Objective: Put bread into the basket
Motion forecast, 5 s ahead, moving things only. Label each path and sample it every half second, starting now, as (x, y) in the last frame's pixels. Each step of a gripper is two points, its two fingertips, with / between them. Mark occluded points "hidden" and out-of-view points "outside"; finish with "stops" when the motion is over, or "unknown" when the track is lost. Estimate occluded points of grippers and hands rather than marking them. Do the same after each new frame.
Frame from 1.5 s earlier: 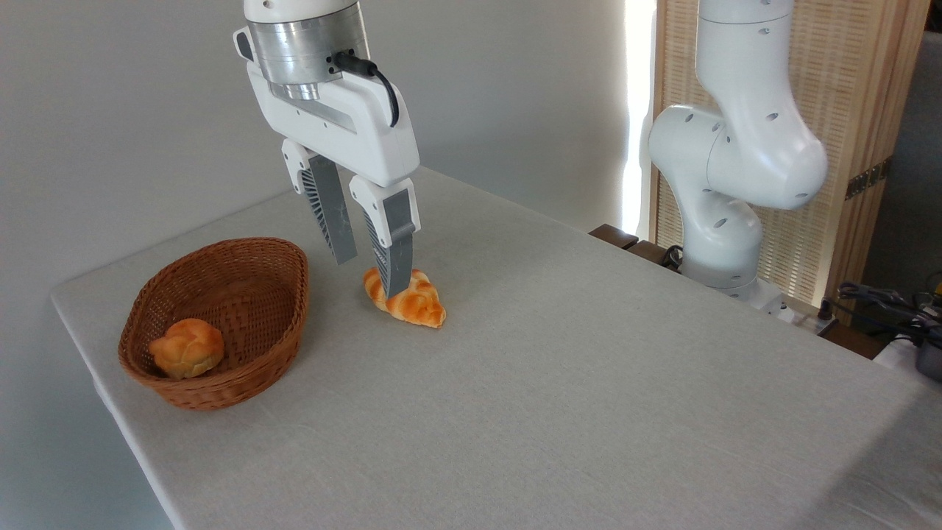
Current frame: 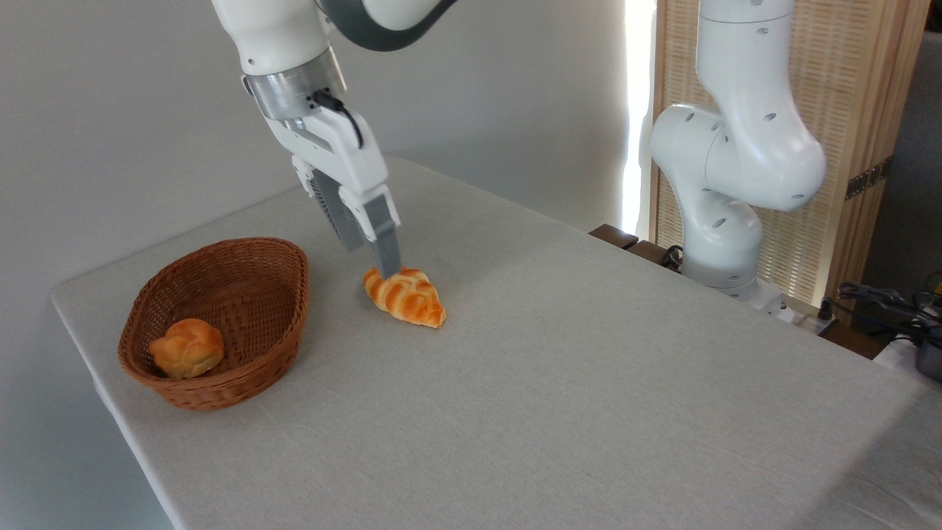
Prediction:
long striped croissant bread: (405, 296) (405, 296) (405, 296) (405, 296) (405, 296) (405, 296) (405, 296) (378, 288) (306, 267) (234, 246) (223, 272)
white gripper with grey fingers: (389, 275)/(353, 249) (371, 257)/(375, 225) (368, 270)/(403, 235) (380, 298)/(423, 264) (389, 307)/(430, 273) (395, 307)/(429, 280) (397, 304)/(426, 281) (374, 293)/(393, 276) (311, 273)/(320, 258) (249, 252)/(247, 240) (237, 278)/(237, 262)

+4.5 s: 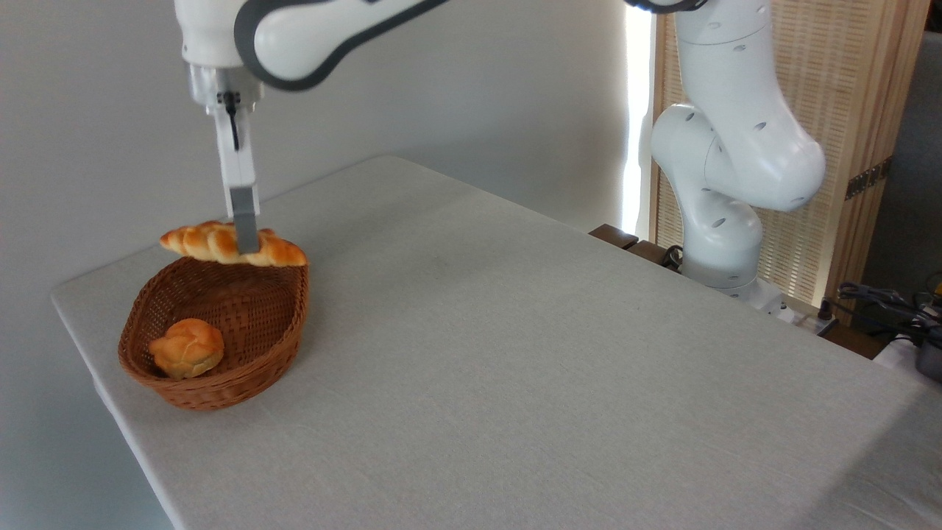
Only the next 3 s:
long striped croissant bread: (234, 246) (223, 272) (226, 286) (233, 300) stops
white gripper with grey fingers: (249, 252)/(247, 240) (237, 278)/(237, 262) (235, 281)/(234, 256) (239, 273)/(231, 241) (284, 280)/(256, 248) (358, 294)/(311, 264) (383, 283)/(333, 249)

